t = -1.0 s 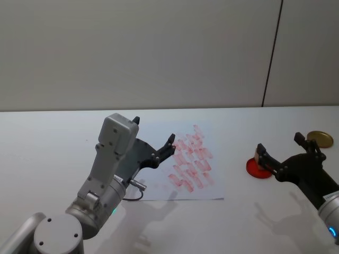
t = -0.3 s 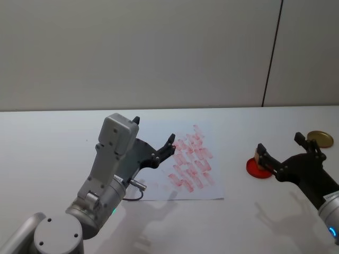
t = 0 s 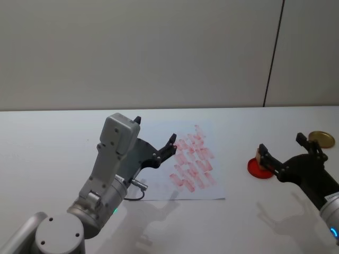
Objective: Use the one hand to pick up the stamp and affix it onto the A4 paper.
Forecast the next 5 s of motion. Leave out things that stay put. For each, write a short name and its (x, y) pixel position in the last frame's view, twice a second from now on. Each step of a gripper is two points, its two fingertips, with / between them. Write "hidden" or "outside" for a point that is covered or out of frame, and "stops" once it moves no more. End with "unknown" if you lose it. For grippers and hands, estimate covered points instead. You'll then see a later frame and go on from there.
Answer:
wooden stamp: (262, 159) (262, 159) (262, 159) (262, 159) (262, 159) (262, 159) (263, 158) (264, 142) (248, 135) (226, 145) (224, 153)
robot's right gripper: (260, 149)/(295, 138) (266, 150)/(303, 142) (270, 152)/(306, 149) (260, 152)/(294, 149) (252, 154)/(279, 152) (256, 154)/(268, 154) (260, 154)/(267, 153) (260, 137)/(267, 137) (242, 130)/(249, 129) (220, 141)/(227, 140) (217, 150)/(225, 149)

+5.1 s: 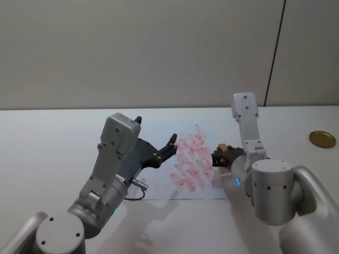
wooden stamp: (224, 155) (216, 151) (212, 153) (209, 156) (208, 156) (206, 157) (208, 153) (218, 122) (252, 115) (273, 140) (279, 154)
robot's right gripper: (217, 150)/(225, 149) (210, 146)/(217, 145) (206, 149)/(213, 148) (205, 152)/(212, 151) (203, 155)/(210, 154) (202, 158)/(208, 157) (202, 150)/(209, 149) (212, 120)/(219, 119) (246, 114)/(254, 113) (268, 140)/(276, 139) (274, 153)/(282, 153)

